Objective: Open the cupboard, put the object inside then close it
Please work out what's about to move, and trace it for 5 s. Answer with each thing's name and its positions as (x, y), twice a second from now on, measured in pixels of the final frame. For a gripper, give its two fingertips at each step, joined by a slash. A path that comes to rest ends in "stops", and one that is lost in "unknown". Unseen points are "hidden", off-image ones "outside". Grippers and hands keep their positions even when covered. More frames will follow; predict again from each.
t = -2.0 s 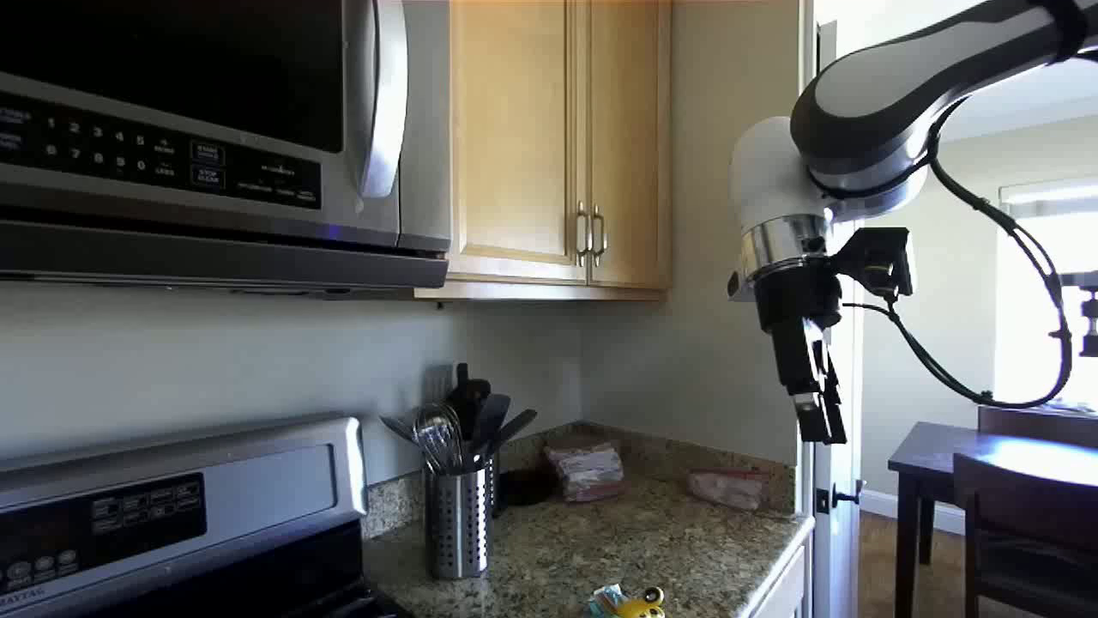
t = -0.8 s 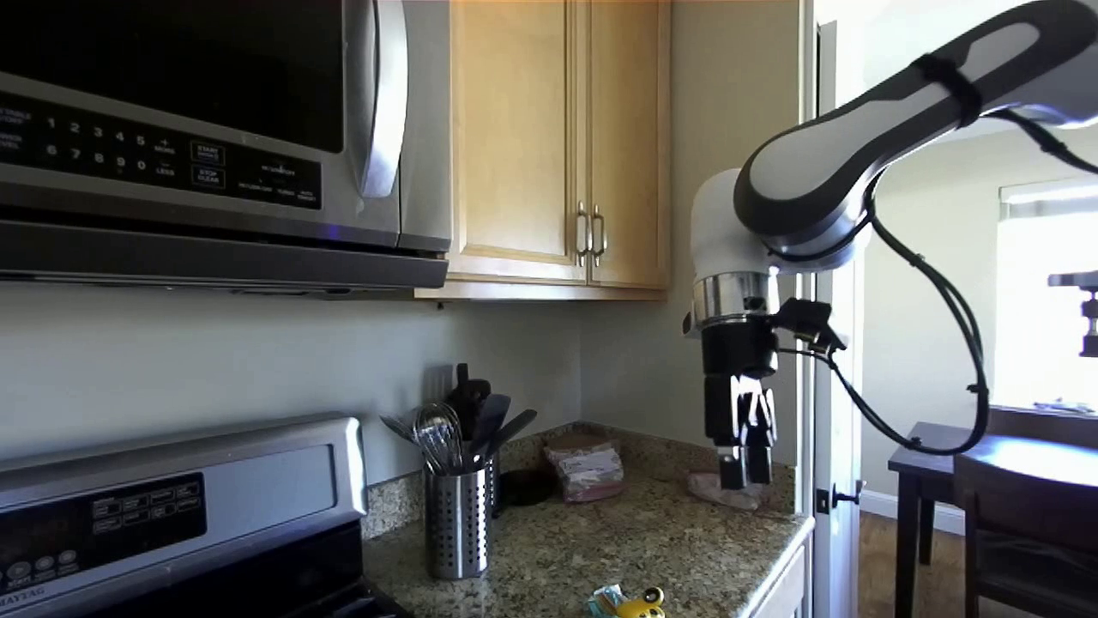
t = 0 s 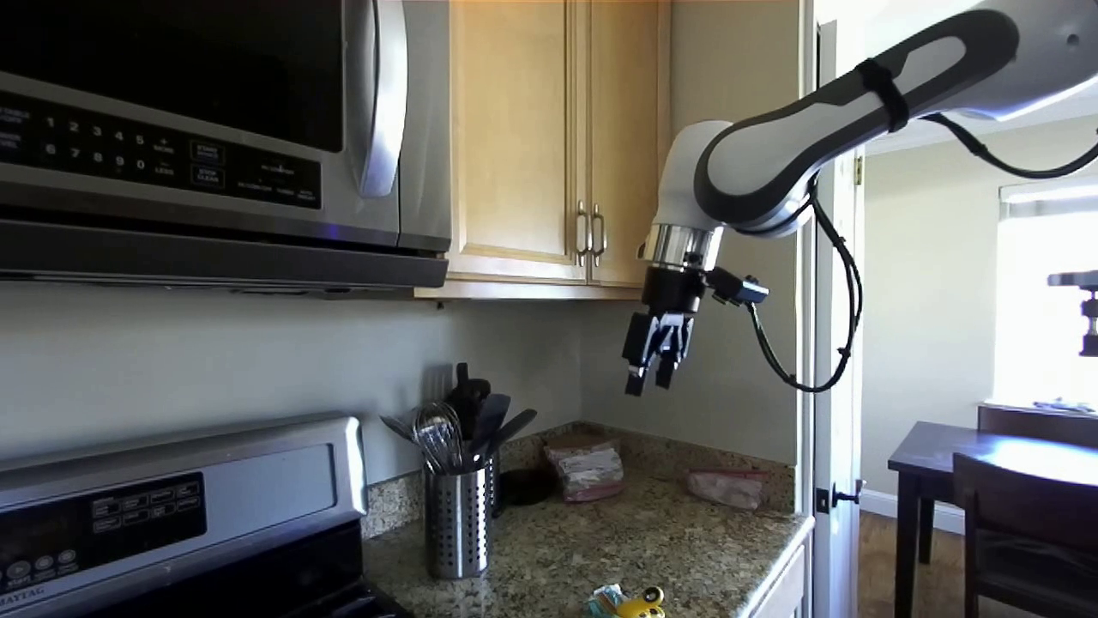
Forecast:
gripper: (661, 384)/(634, 391) (643, 320)/(615, 323) (640, 321)/(612, 323) (622, 265)/(593, 262) (609, 241)/(581, 238) (596, 230)/(574, 231) (605, 232)/(581, 235) (597, 237)/(577, 237) (590, 246)/(575, 246) (595, 242)/(579, 243) (622, 233)/(598, 233)

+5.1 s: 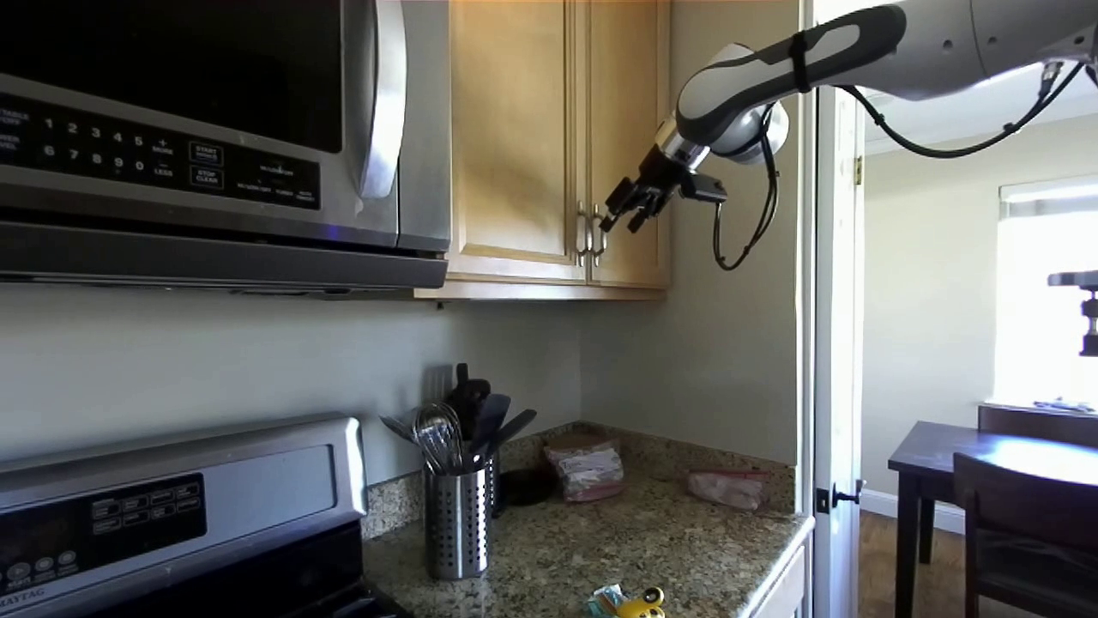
wooden cupboard door: (628, 143) (628, 143) (628, 143) (629, 142) (650, 142) (670, 141) (684, 141) (687, 141) stops
gripper: (630, 230)/(606, 230) (629, 243)/(608, 242) (614, 251)/(594, 250) (604, 244)/(598, 243) (607, 244)/(602, 243) (661, 237)/(654, 238) (730, 223)/(722, 225) (728, 223)/(720, 225) (725, 224)/(722, 225) (731, 224)/(728, 224) (749, 222)/(724, 223)

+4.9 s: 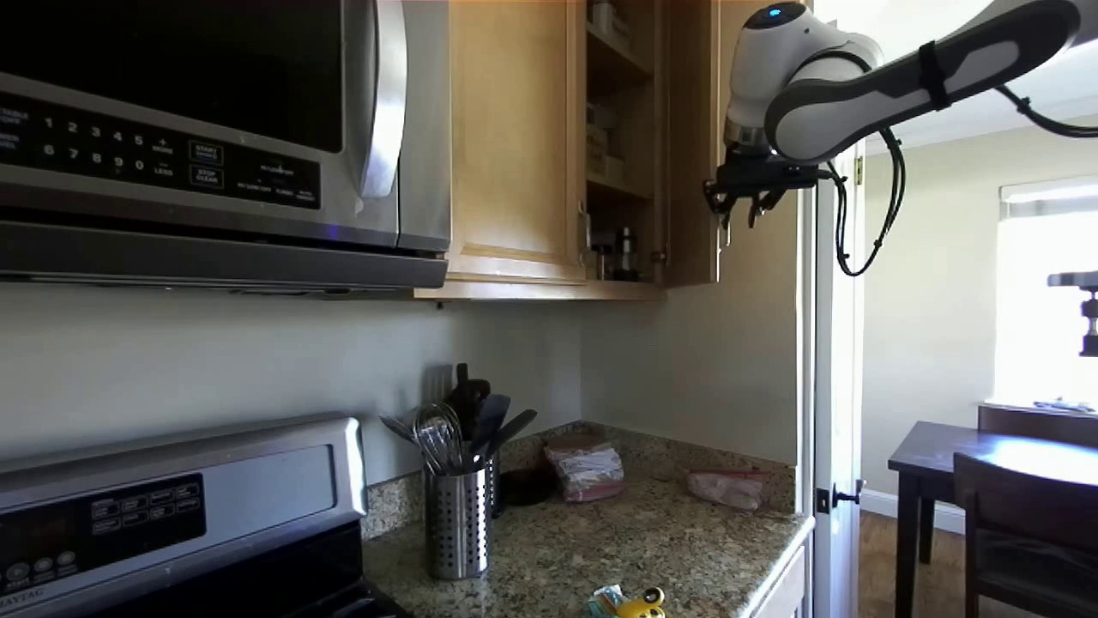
wooden cupboard door: (693, 141) (693, 141) (693, 141) (693, 141) (693, 141) (693, 141) (693, 141) (694, 141) (707, 141) (728, 141) (737, 143)
gripper: (747, 222)/(726, 224) (784, 213)/(738, 223) (823, 149)/(767, 162) (788, 151)/(752, 158) (699, 225)/(692, 226) (658, 307)/(658, 308) (656, 291)/(656, 291) (672, 276)/(672, 276) (704, 261)/(703, 262) (733, 252)/(733, 252) (726, 253)/(723, 254)

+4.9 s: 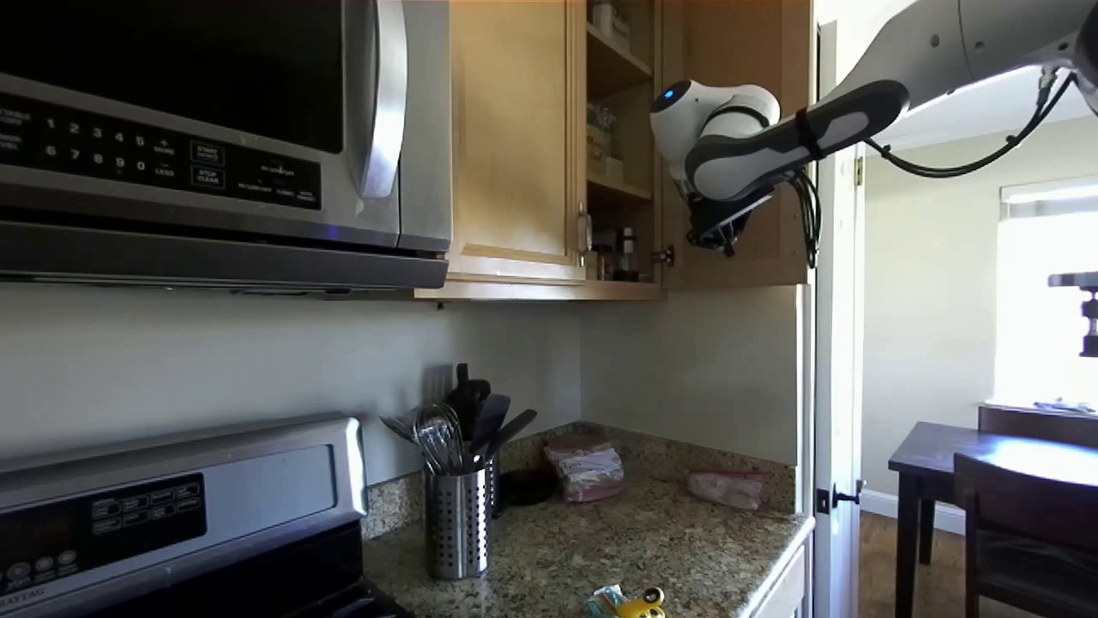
gripper: (728, 252)/(727, 252) (715, 267)/(693, 276) (694, 308)/(654, 315) (683, 356)/(647, 359) (681, 386)/(647, 395) (680, 411)/(647, 425) (682, 415)/(648, 429) (685, 479)/(654, 498) (687, 554)/(655, 574) (693, 592)/(662, 611) (692, 595)/(661, 612)

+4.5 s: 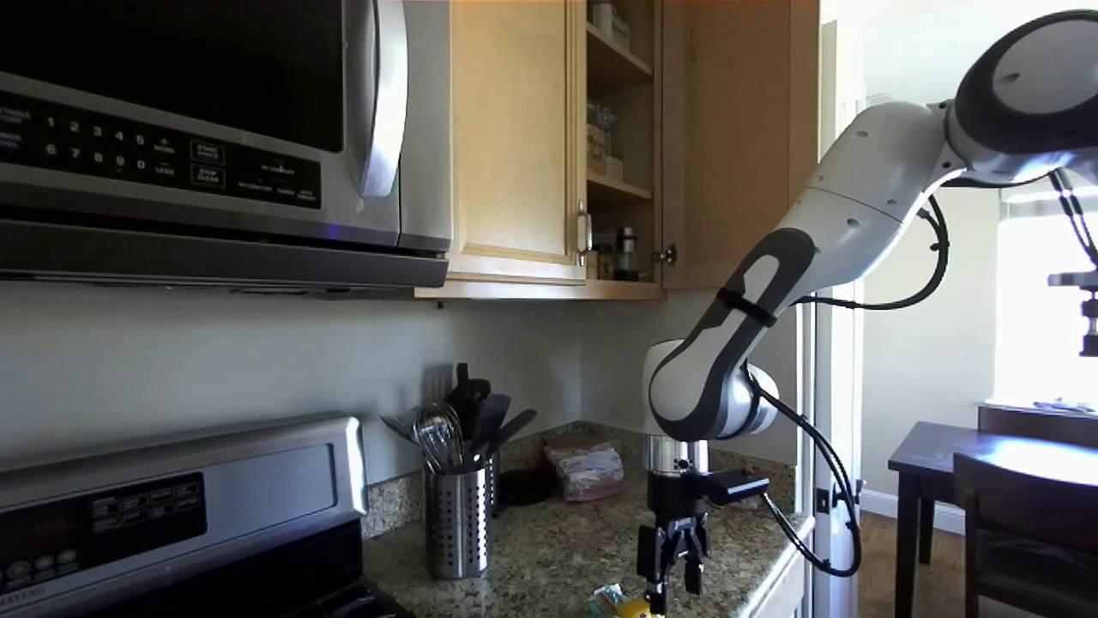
yellow toy with blue packaging: (628, 608) (628, 608) (628, 608) (628, 608) (627, 606) (623, 597) (628, 564) (639, 496) (646, 435) (659, 370) (662, 350)
gripper: (693, 591)/(662, 610) (693, 596)/(661, 612) (681, 604)/(653, 616) (664, 595)/(638, 604) (652, 595)/(641, 599) (642, 589)/(637, 590) (639, 559)/(635, 560) (650, 487)/(646, 489) (659, 423)/(655, 425) (670, 360)/(666, 361) (670, 330)/(666, 331)

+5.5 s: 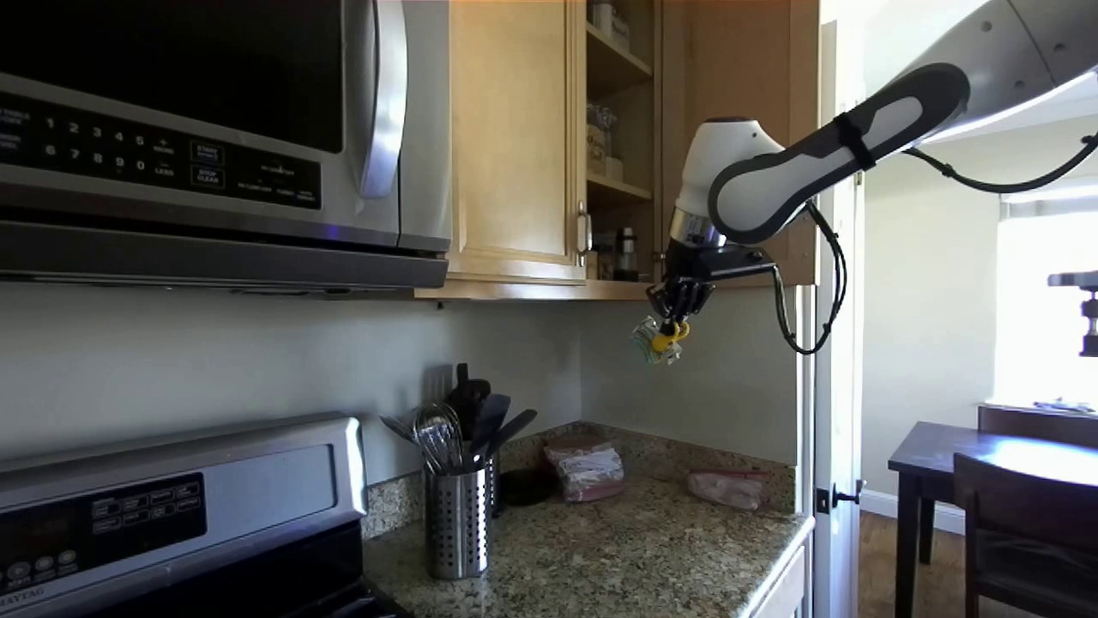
yellow toy with blue packaging: (661, 340) (661, 322) (656, 284) (646, 241) (632, 225) (614, 224) (598, 224) (591, 230) hidden hidden hidden
gripper: (670, 330)/(666, 331) (669, 322)/(664, 323) (665, 280)/(661, 280) (655, 228)/(651, 228) (640, 220)/(636, 220) (619, 223)/(615, 222) (597, 223)/(594, 222) (593, 228)/(586, 226) (612, 207)/(589, 200) (639, 199)/(607, 191) (668, 237)/(639, 233)

